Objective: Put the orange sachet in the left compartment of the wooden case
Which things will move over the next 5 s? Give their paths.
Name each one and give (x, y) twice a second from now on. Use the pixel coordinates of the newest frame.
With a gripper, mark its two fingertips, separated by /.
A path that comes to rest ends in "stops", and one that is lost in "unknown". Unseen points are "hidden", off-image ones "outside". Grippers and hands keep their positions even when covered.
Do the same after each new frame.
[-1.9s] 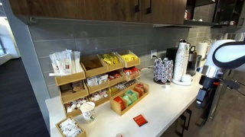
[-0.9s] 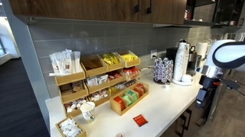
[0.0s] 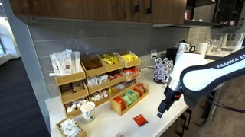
orange sachet: (140, 120) (140, 120) (140, 120) (140, 120) (140, 120) (140, 120) (140, 120) (140, 121) (139, 121) (136, 116) (132, 110)
gripper: (166, 110)/(159, 117) (166, 108)/(159, 114) (156, 112)/(150, 120) (149, 113)/(143, 121) (144, 113)/(138, 121) (143, 114)/(137, 121) (142, 115)/(137, 121) (140, 116)/(139, 117) (139, 116)/(139, 117) (131, 105)/(131, 105) (128, 99)/(128, 99)

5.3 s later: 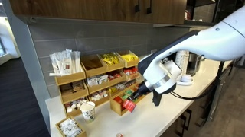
orange sachet: (129, 105) (127, 102) (123, 100) (121, 100) (121, 101) stops
gripper: (128, 99)/(128, 100) (126, 97)/(126, 97) (123, 93)/(122, 93) (122, 95)/(122, 95) (120, 98)/(120, 98) (118, 98)/(118, 98) (119, 96)/(118, 97) (122, 92)/(119, 99) (124, 91)/(120, 99) (125, 91)/(121, 100) (129, 87)/(125, 95)

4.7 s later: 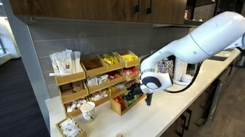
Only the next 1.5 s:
gripper: (127, 90)/(123, 98) (130, 88)/(125, 96) (134, 92)/(130, 99) (141, 95)/(137, 102)

